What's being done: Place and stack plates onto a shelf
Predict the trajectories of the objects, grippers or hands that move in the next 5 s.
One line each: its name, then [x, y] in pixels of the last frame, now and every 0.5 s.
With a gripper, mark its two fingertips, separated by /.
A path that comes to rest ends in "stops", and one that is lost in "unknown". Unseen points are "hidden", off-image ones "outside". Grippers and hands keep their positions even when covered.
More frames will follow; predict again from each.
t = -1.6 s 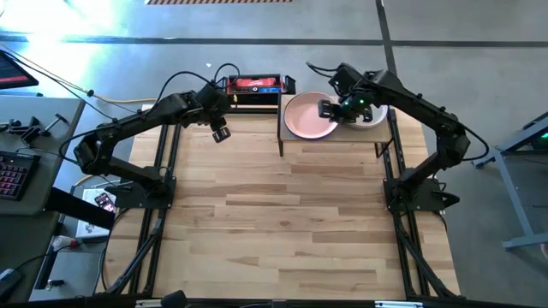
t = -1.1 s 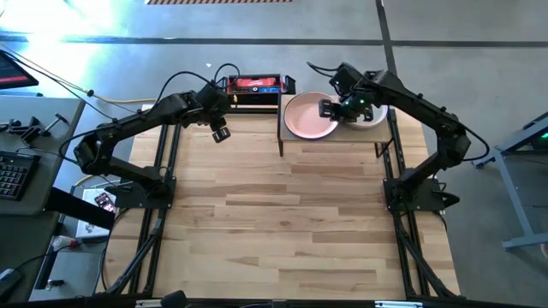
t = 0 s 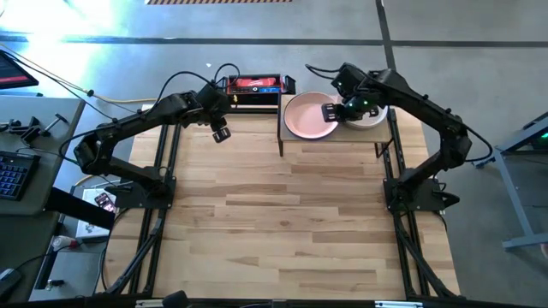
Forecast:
robot's left gripper: [221, 113]/[224, 119] [223, 115]/[226, 121] [223, 115]/[226, 121] [223, 130]/[226, 135] [233, 132]/[236, 136] [256, 135]/[258, 140] [254, 153]/[255, 158] [234, 159]/[235, 165] [223, 163]/[224, 168] [222, 168]/[222, 173] [222, 168]/[222, 174]
robot's right gripper: [336, 120]/[341, 120] [332, 126]/[337, 125] [333, 124]/[338, 124] [333, 111]/[338, 109] [343, 126]/[346, 122] [349, 148]/[351, 145] [352, 156]/[354, 152] [352, 158]/[353, 153] [352, 158]/[353, 155] [352, 159]/[353, 156] [347, 160]/[349, 156]

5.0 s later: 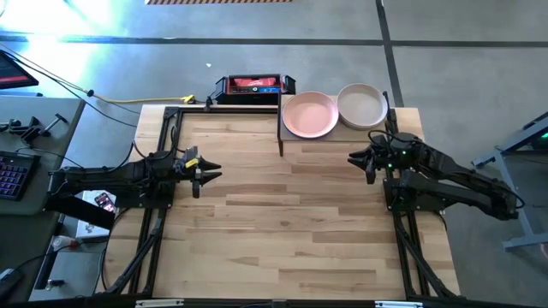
robot's right gripper: [347, 160]/[349, 156] [347, 159]/[349, 156] [338, 159]/[339, 155] [336, 165]/[337, 161] [337, 168]/[338, 164] [337, 168]/[339, 164] [345, 166]/[345, 162] stops

